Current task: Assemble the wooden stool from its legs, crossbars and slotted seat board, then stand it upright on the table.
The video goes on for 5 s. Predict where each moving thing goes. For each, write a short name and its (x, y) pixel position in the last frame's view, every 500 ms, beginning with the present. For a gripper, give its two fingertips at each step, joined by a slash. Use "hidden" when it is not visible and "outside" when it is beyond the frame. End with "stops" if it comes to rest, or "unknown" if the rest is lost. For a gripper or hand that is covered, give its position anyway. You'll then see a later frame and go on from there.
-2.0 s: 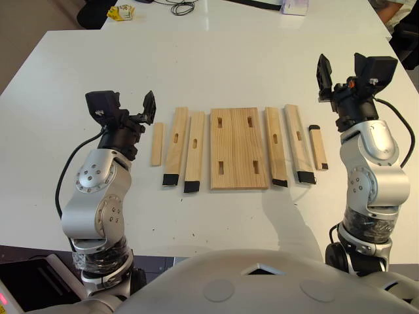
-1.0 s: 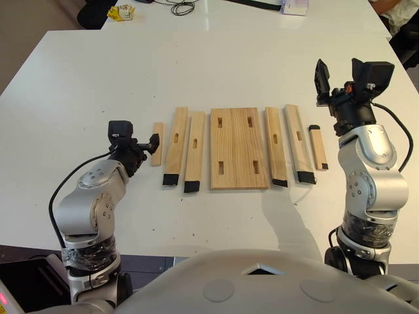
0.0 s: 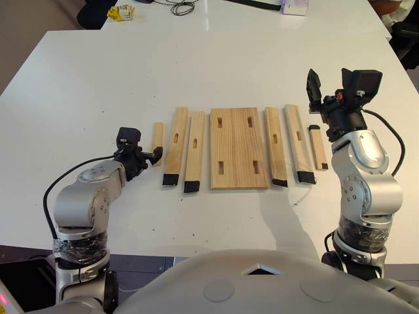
plain short wooden crossbar: (157, 144) (157, 144) (158, 144) (162, 143) (150, 139) (111, 87) (157, 7) (229, 28) (264, 47) (272, 56) (277, 51)
left gripper: (134, 145)/(161, 147) (139, 151)/(163, 156) (150, 152)/(165, 154) (154, 156)/(163, 157) (142, 152)/(152, 152) (105, 105)/(117, 105) (151, 7)/(165, 10) (210, 53)/(221, 61) (236, 78)/(245, 89) (242, 90)/(250, 101) (245, 86)/(253, 97)
right gripper: (311, 69)/(343, 68) (310, 71)/(342, 71) (309, 73)/(341, 73) (309, 73)/(340, 73) (308, 71)/(340, 71) (312, 60)/(341, 60) (293, 59)/(304, 54) (277, 40)/(273, 32) (259, 48)/(258, 33) (253, 54)/(242, 41) (253, 57)/(245, 45)

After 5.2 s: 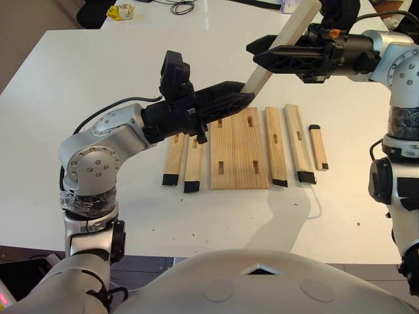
plain short wooden crossbar: (280, 48) (280, 44) (278, 49) (292, 67) (317, 92) (313, 107) (309, 115) (306, 119) (302, 124) (299, 129) (295, 134)
wooden leg with black tip: (299, 144) (299, 144) (299, 144) (299, 144) (299, 144) (299, 144) (297, 145) (294, 147) (290, 149) (288, 152) (286, 155)
left gripper: (247, 84)/(255, 96) (248, 83)/(257, 94) (249, 85)/(257, 97) (239, 92)/(249, 104) (222, 100)/(237, 113) (221, 101)/(236, 114) (220, 102)/(235, 115) (220, 102)/(235, 117) (219, 103)/(234, 118) (221, 106)/(236, 123) (224, 111)/(238, 128)
right gripper: (253, 59)/(246, 47) (254, 59)/(249, 49) (254, 63)/(249, 54) (271, 79)/(268, 70) (299, 103)/(300, 92) (297, 116)/(298, 105) (295, 123)/(296, 113) (291, 127)/(293, 116) (288, 131)/(290, 120) (285, 136)/(286, 125) (282, 141)/(282, 130)

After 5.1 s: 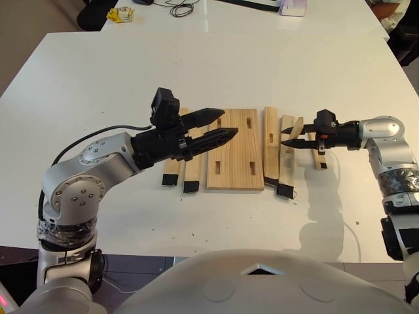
left gripper: (225, 112)/(238, 130) (223, 109)/(237, 127) (222, 105)/(236, 124) (223, 102)/(237, 121) (224, 100)/(238, 119) (223, 98)/(237, 115) (217, 93)/(233, 108) (216, 96)/(232, 109) (213, 97)/(230, 110) (211, 98)/(228, 110) (211, 100)/(228, 112)
right gripper: (281, 143)/(282, 132) (278, 143)/(281, 130) (276, 143)/(280, 128) (275, 139)/(279, 122) (275, 118)/(279, 97) (273, 100)/(278, 78) (261, 93)/(269, 74) (262, 84)/(269, 64) (271, 123)/(273, 103) (280, 162)/(278, 142) (279, 187)/(276, 167)

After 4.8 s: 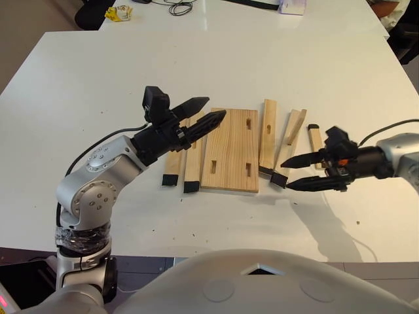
plain short wooden crossbar: (297, 128) (297, 128) (295, 125) (294, 127) (294, 127) (294, 127) (294, 127) (293, 127) (294, 127) (301, 125) (309, 119)
wooden leg with black tip: (287, 149) (289, 148) (288, 146) (288, 147) (287, 147) (287, 147) (287, 147) (288, 147) (290, 147) (294, 145) (297, 141)
left gripper: (209, 98)/(227, 111) (213, 102)/(230, 114) (211, 102)/(228, 114) (207, 104)/(225, 115) (202, 109)/(222, 118) (204, 108)/(223, 118) (206, 109)/(225, 119) (208, 110)/(227, 119) (210, 108)/(229, 118) (211, 106)/(230, 117) (206, 102)/(226, 111)
right gripper: (285, 186)/(280, 166) (270, 188)/(270, 169) (283, 184)/(281, 165) (294, 164)/(297, 144) (307, 168)/(315, 153) (291, 156)/(306, 148) (287, 161)/(305, 154) (286, 166)/(304, 160) (287, 169)/(303, 164) (291, 164)/(305, 160) (294, 155)/(308, 152)

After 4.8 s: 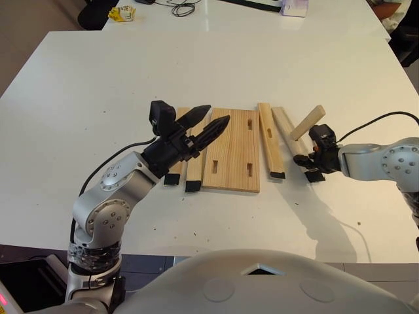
plain short wooden crossbar: (308, 122) (310, 115) (312, 93) (309, 17) (297, 19) (304, 48) (295, 53) (291, 60) (290, 62) (289, 63) (283, 63)
wooden leg with black tip: (297, 144) (298, 136) (293, 115) (266, 41) (241, 53) (228, 71) (219, 81) (216, 91) (216, 94) stops
left gripper: (211, 105)/(230, 116) (200, 96)/(219, 105) (187, 86)/(207, 92) (172, 72)/(191, 75) (206, 68)/(218, 72) (221, 77)/(231, 87) (227, 78)/(240, 93) (237, 84)/(245, 101) (237, 86)/(245, 104) (237, 88)/(243, 104) (233, 88)/(239, 102)
right gripper: (293, 158)/(308, 155) (294, 150)/(308, 147) (290, 132)/(304, 128) (265, 74)/(283, 64) (251, 96)/(263, 75) (252, 127)/(260, 102) (250, 134)/(256, 108) (252, 141)/(255, 114) (253, 144)/(255, 116) stops

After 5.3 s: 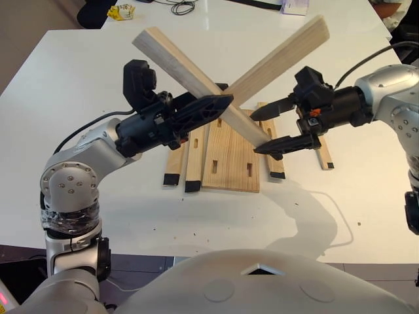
plain short wooden crossbar: (276, 62) (256, 59) (239, 100) (233, 132) (235, 144) (236, 149) (239, 150) (243, 151) (240, 149) (239, 150) (241, 154)
wooden leg with black tip: (210, 95) (195, 88) (186, 110) (188, 134) (188, 146) (188, 154) (189, 152) (191, 152) (189, 150) (190, 152) (192, 156)
left gripper: (228, 85)/(234, 97) (212, 80)/(220, 94) (202, 103)/(211, 124) (203, 127)/(208, 147) (204, 138)/(208, 160) (204, 145)/(208, 167) (206, 145)/(209, 167) (209, 145)/(212, 167) (207, 144)/(210, 165) (207, 145)/(210, 166) (209, 149)/(211, 170)
right gripper: (253, 150)/(250, 116) (283, 148)/(281, 124) (286, 148)/(288, 125) (284, 157)/(286, 134) (283, 160)/(285, 137) (282, 161)/(284, 137) (281, 164)/(283, 141) (280, 167)/(282, 144) (278, 170)/(281, 147) (276, 173)/(280, 149) (275, 174)/(280, 150)

